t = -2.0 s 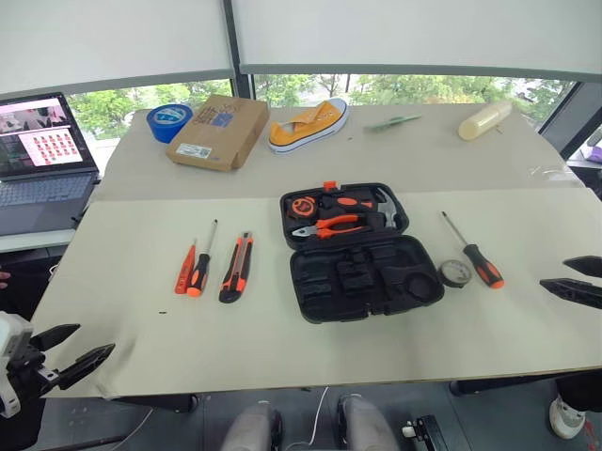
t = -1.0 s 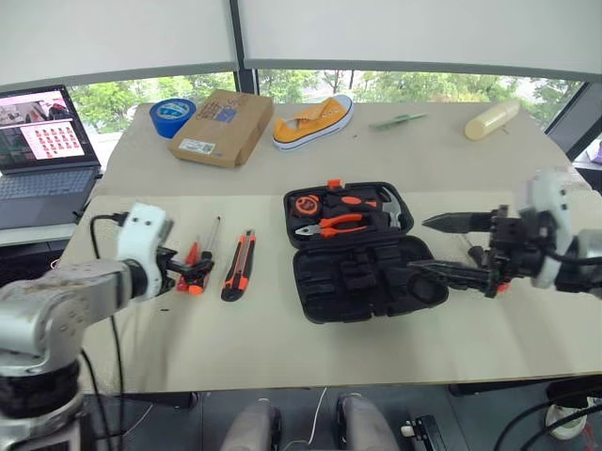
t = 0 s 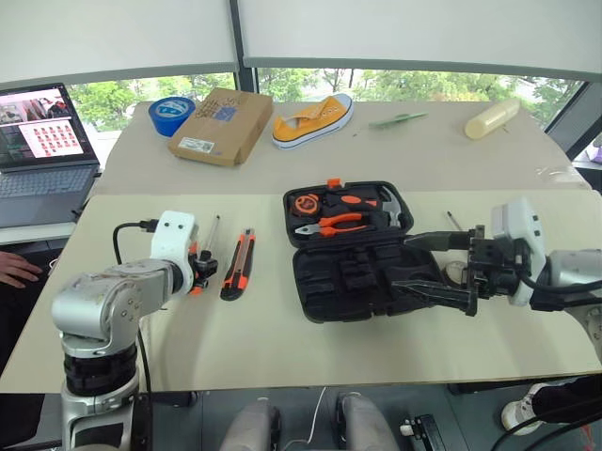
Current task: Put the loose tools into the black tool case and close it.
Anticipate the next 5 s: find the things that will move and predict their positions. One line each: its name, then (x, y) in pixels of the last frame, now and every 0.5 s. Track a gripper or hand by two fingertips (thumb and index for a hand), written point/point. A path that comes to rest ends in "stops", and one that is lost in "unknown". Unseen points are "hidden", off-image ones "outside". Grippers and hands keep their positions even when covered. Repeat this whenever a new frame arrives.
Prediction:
small orange and black screwdriver: (205, 258) (213, 257) (270, 193) (350, 251) (358, 248) (356, 253) (356, 252) (356, 253) (353, 254) (349, 254) (347, 255)
left gripper: (191, 260)/(216, 266) (201, 265)/(215, 269) (262, 188)/(270, 201) (337, 246)/(335, 256) (344, 243)/(342, 253) (340, 247)/(342, 261) (344, 244)/(345, 252) (348, 236)/(347, 243) (322, 235)/(321, 257) (284, 249)/(284, 293) (289, 250)/(292, 296)
right gripper: (404, 241)/(391, 284) (403, 238)/(390, 279) (421, 233)/(403, 271) (454, 241)/(433, 274) (455, 235)/(431, 267) (454, 234)/(430, 265) (454, 233)/(429, 264) (458, 239)/(430, 267) (496, 259)/(462, 280) (531, 273)/(495, 287) (504, 265)/(475, 276)
human hand: (23, 258)/(42, 271) (37, 257)/(52, 272) (39, 244)/(53, 261) (38, 248)/(49, 264) (39, 246)/(50, 262) (39, 245)/(50, 261) (40, 245)/(51, 261) (41, 246)/(53, 262) (40, 249)/(52, 265) (37, 255)/(49, 270) (35, 258)/(46, 273)

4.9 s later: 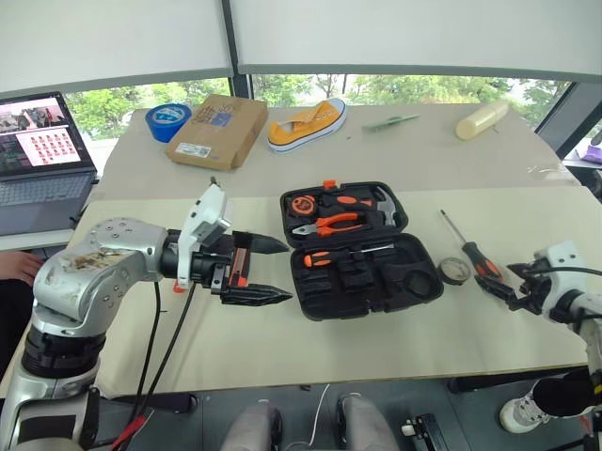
large orange and black screwdriver: (472, 251) (469, 247) (376, 259) (372, 251) (374, 255) stops
left gripper: (289, 249)/(293, 296) (289, 252)/(291, 298) (283, 253)/(285, 298) (285, 248)/(287, 294) (285, 248)/(287, 294) (285, 248)/(288, 294) (289, 249)/(292, 294) (287, 249)/(291, 294) (242, 248)/(258, 284) (171, 268)/(202, 292) (151, 264)/(186, 279)
right gripper: (507, 266)/(474, 277) (490, 263)/(477, 272) (411, 254)/(408, 273) (404, 235)/(407, 256) (404, 239)/(408, 260) (403, 241)/(405, 266) (381, 235)/(383, 252) (383, 248)/(384, 256) (370, 225)/(368, 241) (362, 220)/(356, 254) (359, 220)/(347, 267)

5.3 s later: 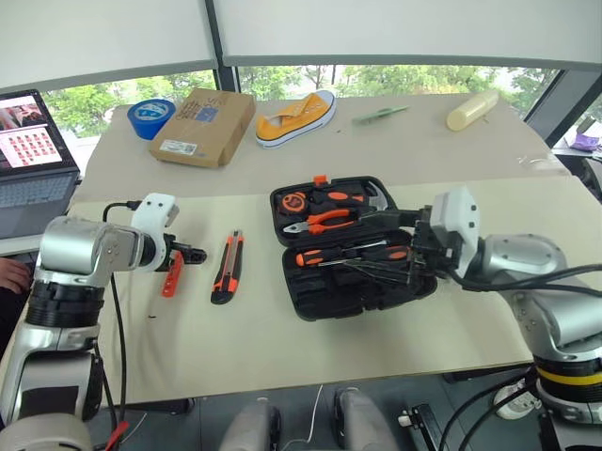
orange voltage tester pen: (174, 271) (172, 268) (176, 256) (292, 251) (341, 265) (340, 271) (336, 273) (334, 273) (337, 273) (335, 274) (329, 274)
left gripper: (174, 242)/(206, 256) (169, 251)/(190, 262) (171, 256)/(181, 262) (283, 247)/(289, 257) (331, 260)/(334, 272) (328, 265)/(330, 278) (320, 257)/(324, 275) (317, 249)/(323, 270) (333, 268)/(336, 274) (313, 261)/(320, 272) (217, 239)/(244, 263)
right gripper: (358, 218)/(343, 263) (356, 222)/(338, 266) (362, 232)/(343, 274) (405, 256)/(385, 292) (426, 253)/(399, 286) (426, 248)/(395, 279) (422, 248)/(392, 278) (418, 249)/(390, 279) (417, 244)/(388, 275) (410, 244)/(384, 276) (383, 240)/(366, 276)
human hand: (21, 264)/(31, 278) (24, 259)/(35, 274) (28, 255)/(39, 270) (31, 256)/(41, 271) (29, 259)/(39, 274) (29, 259)/(39, 274) (30, 258)/(41, 273) (33, 257)/(43, 272) (36, 255)/(46, 270) (33, 257)/(44, 272) (26, 263)/(37, 277)

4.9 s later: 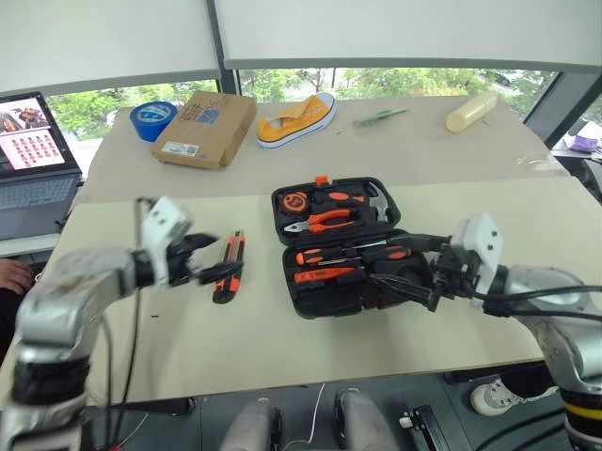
black tool case: (348, 248) (358, 249) (350, 248) (358, 249) (362, 249) (359, 248) (358, 248) (358, 248) (358, 250) (358, 252) (357, 255)
small orange and black screwdriver: (340, 251) (349, 252) (341, 251) (349, 252) (352, 252) (350, 252) (349, 252) (349, 252) (349, 253) stops
large orange and black screwdriver: (368, 256) (377, 259) (369, 257) (377, 259) (380, 260) (378, 259) (377, 258) (377, 258) (377, 260) stops
orange and black utility knife: (229, 268) (238, 265) (231, 267) (298, 244) (346, 252) (354, 289) (358, 294) (357, 296) (357, 297) stops
black electrical tape roll: (447, 266) (457, 271) (449, 267) (456, 270) (459, 271) (457, 270) (456, 270) (456, 270) (456, 271) stops
left gripper: (218, 238)/(244, 264) (214, 245)/(245, 260) (222, 266)/(244, 277) (280, 244)/(288, 263) (323, 248)/(327, 272) (334, 282)/(338, 303) (345, 281)/(351, 305) (348, 279)/(353, 297) (346, 288)/(350, 295) stops
right gripper: (387, 240)/(370, 275) (371, 241)/(354, 280) (377, 242)/(356, 281) (401, 253)/(377, 288) (422, 260)/(395, 293) (430, 261)/(401, 291) (429, 263)/(399, 292) (425, 266)/(396, 296) (427, 269)/(398, 298) (430, 272)/(401, 301) (431, 275)/(403, 305)
human hand: (24, 265)/(34, 279) (38, 254)/(48, 269) (27, 262)/(37, 276) (37, 255)/(47, 270) (39, 253)/(50, 268) (36, 255)/(46, 270) (35, 256)/(45, 271) (35, 256)/(45, 272) (36, 257)/(46, 272) (37, 258)/(48, 274) (39, 260)/(50, 276)

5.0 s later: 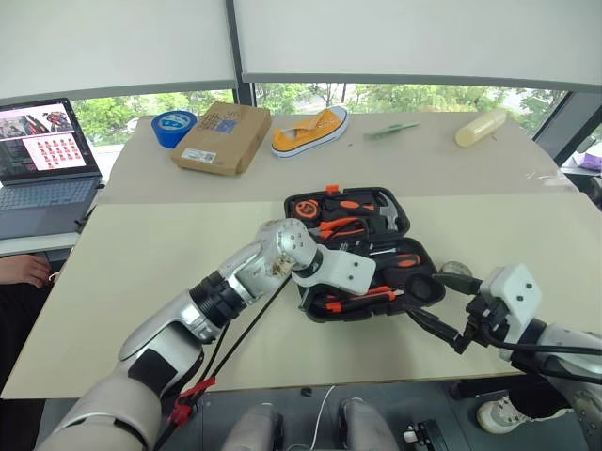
black electrical tape roll: (455, 275) (452, 273) (458, 277) (456, 275) (454, 272) (454, 272) (456, 271) (446, 266) (427, 270) (421, 284) (423, 285)
left gripper: (348, 292)/(351, 299) (351, 289)/(355, 297) (348, 297)/(352, 304) (324, 270)/(326, 290) (293, 228)/(294, 265) (303, 260)/(298, 308) (303, 262)/(300, 311) (304, 263)/(301, 311) (305, 261)/(301, 309) (301, 256)/(299, 303) (280, 266)/(281, 270)
right gripper: (431, 275)/(403, 305) (434, 273)/(404, 298) (433, 273)/(403, 301) (482, 284)/(449, 308) (545, 295)/(506, 316) (483, 273)/(467, 303) (454, 273)/(445, 290) (444, 270)/(436, 278) (433, 265)/(425, 286) (435, 263)/(426, 303) (457, 247)/(455, 250)

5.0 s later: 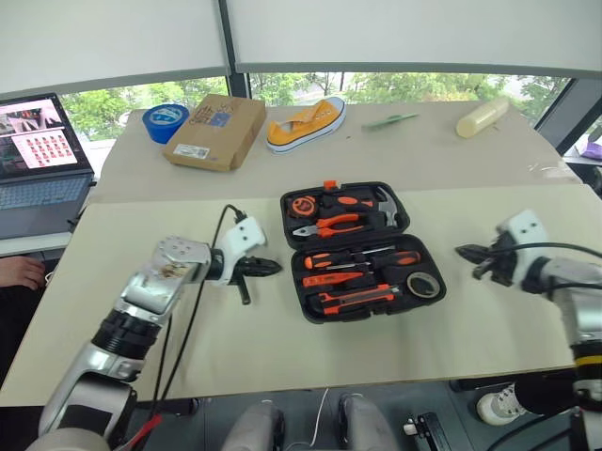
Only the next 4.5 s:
black tool case: (357, 253) (354, 256) (351, 282) (348, 281) (351, 282) (350, 259) (349, 236) (350, 219) (348, 240) (361, 269)
small orange and black screwdriver: (348, 256) (341, 260) (337, 286) (335, 284) (338, 286) (338, 268) (338, 251) (338, 238) (334, 257) (339, 267)
large orange and black screwdriver: (376, 262) (371, 268) (367, 293) (364, 291) (368, 293) (367, 276) (365, 258) (365, 245) (362, 265) (367, 277)
orange voltage tester pen: (335, 278) (328, 283) (322, 310) (319, 308) (323, 310) (322, 292) (322, 273) (322, 259) (317, 278) (321, 286)
orange and black utility knife: (354, 300) (346, 306) (341, 336) (338, 333) (341, 336) (341, 316) (340, 296) (339, 282) (335, 301) (336, 311)
black electrical tape roll: (423, 285) (418, 292) (418, 320) (412, 319) (418, 323) (414, 303) (411, 283) (408, 272) (406, 292) (410, 310)
left gripper: (280, 266)/(281, 270) (285, 285)/(285, 290) (274, 307)/(274, 313) (258, 274)/(264, 279) (275, 233)/(295, 241) (277, 215)/(296, 223) (279, 197)/(296, 205) (278, 183)/(295, 193) (271, 197)/(287, 216) (230, 244)/(257, 267)
right gripper: (457, 247)/(455, 250) (425, 258)/(424, 263) (430, 288)/(430, 294) (436, 271)/(429, 276) (423, 209)/(394, 217) (415, 195)/(389, 203) (408, 181)/(385, 190) (411, 167)/(393, 176) (419, 191)/(408, 198) (440, 265)/(420, 292)
human hand: (36, 263)/(46, 279) (30, 265)/(40, 281) (31, 266)/(41, 282) (33, 265)/(43, 281) (30, 264)/(40, 280) (28, 265)/(38, 281) (26, 266)/(37, 282) (20, 271)/(31, 285) (18, 278)/(27, 292) (29, 271)/(40, 286)

